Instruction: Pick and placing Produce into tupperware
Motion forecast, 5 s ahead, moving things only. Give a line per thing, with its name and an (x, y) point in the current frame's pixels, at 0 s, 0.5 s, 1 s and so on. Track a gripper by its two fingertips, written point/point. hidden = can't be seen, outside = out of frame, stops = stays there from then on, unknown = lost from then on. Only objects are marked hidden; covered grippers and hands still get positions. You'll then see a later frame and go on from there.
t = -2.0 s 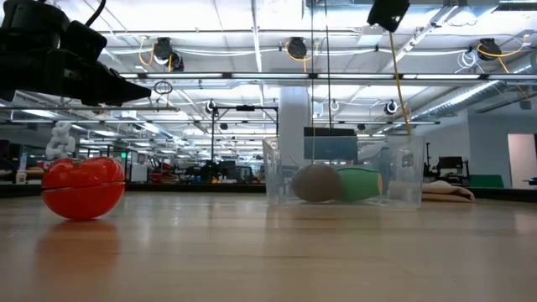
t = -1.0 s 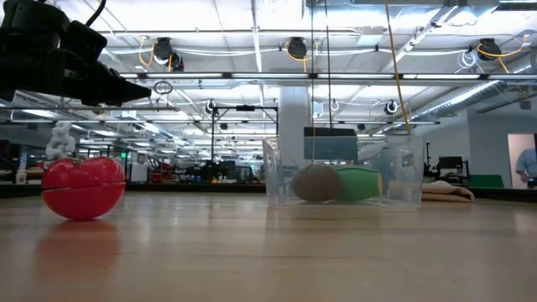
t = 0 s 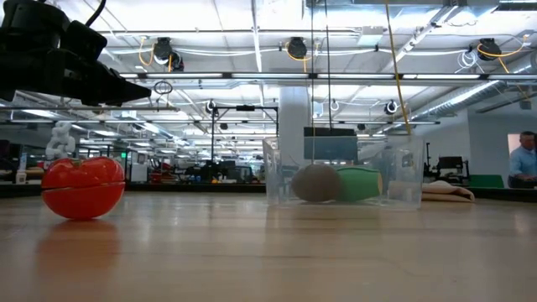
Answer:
robot's left gripper: (150, 93)/(150, 93) (150, 93)/(150, 93) (150, 93)/(150, 92) (155, 85)/(155, 85) (156, 85)/(156, 85) (156, 86)/(156, 86) (156, 85)/(155, 85) (150, 77)/(150, 76) (169, 69)/(168, 68) (193, 51)/(192, 50) (193, 77)/(191, 76)
robot's right gripper: outside outside outside outside (410, 27)/(410, 27) (407, 49)/(407, 49) (407, 60)/(407, 60) stops

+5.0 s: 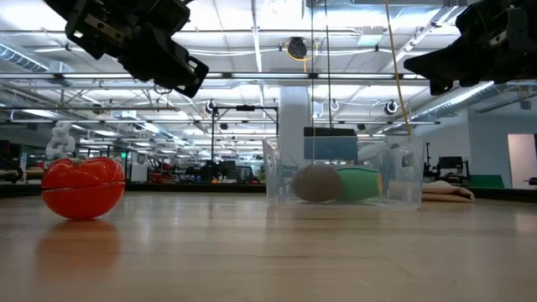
robot's left gripper: (193, 77)/(191, 76) (193, 87)/(192, 85) (166, 77)/(163, 75) (148, 68)/(145, 66) (163, 49)/(161, 47) (137, 106)/(134, 105) (99, 84)/(94, 82) (103, 81)/(99, 80) (114, 60)/(110, 59) (119, 65)/(115, 63) (131, 69)/(103, 59)
robot's right gripper: (407, 61)/(407, 61) (407, 64)/(407, 64) (407, 67)/(407, 67) (407, 67)/(407, 67) (406, 68)/(406, 68) (406, 74)/(406, 74) stops

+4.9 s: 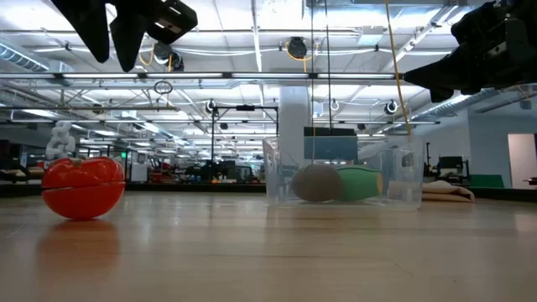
red toy tomato: (83, 188) (83, 188) (83, 188) (83, 188) (83, 188) (83, 188) (83, 187) (85, 188) (90, 182) (110, 147) (130, 112)
robot's left gripper: (129, 68)/(106, 60) (136, 71)/(96, 56) (151, 72)/(94, 49) (148, 122)/(84, 104) (140, 155)/(75, 143) (123, 173)/(56, 164) (131, 171)/(61, 160) (128, 189)/(58, 182) (122, 185)/(63, 181) (134, 168)/(79, 165) (149, 136)/(100, 130)

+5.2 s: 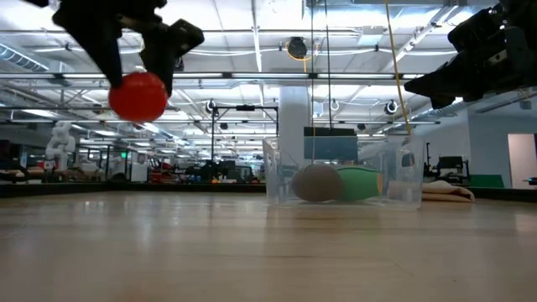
red toy tomato: (138, 97) (148, 62) (154, 35) (147, 16) (141, 4) (139, 3) (137, 3) (142, 23) (142, 37) (142, 37) (146, 23)
robot's left gripper: (163, 97)/(121, 89) (170, 62)/(136, 52) (172, 36)/(144, 25) (161, 14)/(136, 1) outside outside outside (150, 19)/(128, 5) (149, 32)/(127, 21) (149, 32)/(127, 20) (152, 24)/(133, 8)

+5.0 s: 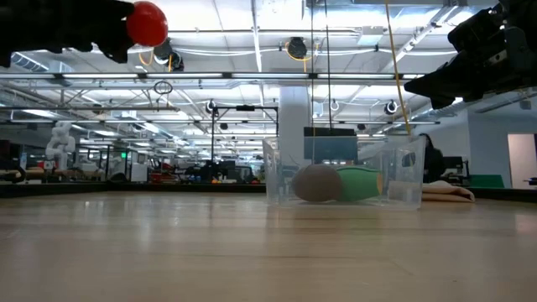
red toy tomato: (146, 23) (186, 4) (231, 2) (279, 5) (298, 49) (296, 98) (295, 131) (303, 141) (305, 156) (304, 160) (312, 146)
robot's left gripper: (152, 24)/(133, 8) outside outside (280, 4)/outside (304, 45)/(299, 29) (304, 94)/(296, 81) (303, 130)/(295, 121) (312, 132)/(304, 125) (314, 150)/(304, 146) (313, 155)/(306, 152) (322, 142)/(318, 136)
robot's right gripper: (406, 84)/(406, 84) (406, 83)/(406, 83) (406, 83)/(406, 83) (406, 83)/(406, 83) (406, 84)/(406, 84) (406, 85)/(406, 85) (407, 86)/(407, 86) (407, 86)/(407, 86) (407, 93)/(407, 93) (406, 94)/(406, 94) (406, 98)/(406, 98)

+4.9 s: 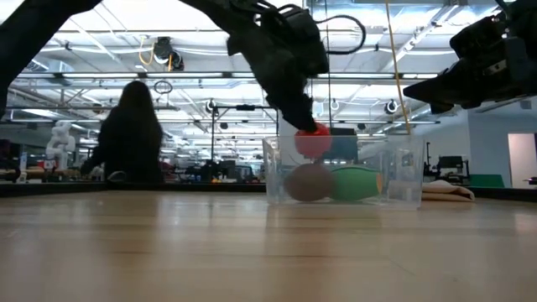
red toy tomato: (313, 141) (308, 165) hidden hidden hidden hidden hidden hidden hidden hidden hidden
robot's left gripper: (322, 137)/(316, 130) (318, 160)/(312, 157) (315, 180)/(308, 179) (314, 180)/(307, 179) (315, 180)/(308, 179) (318, 179)/(309, 179) (319, 177)/(309, 177) (321, 169)/(311, 166) (322, 170)/(312, 166) (323, 171)/(311, 168) (324, 151)/(313, 149)

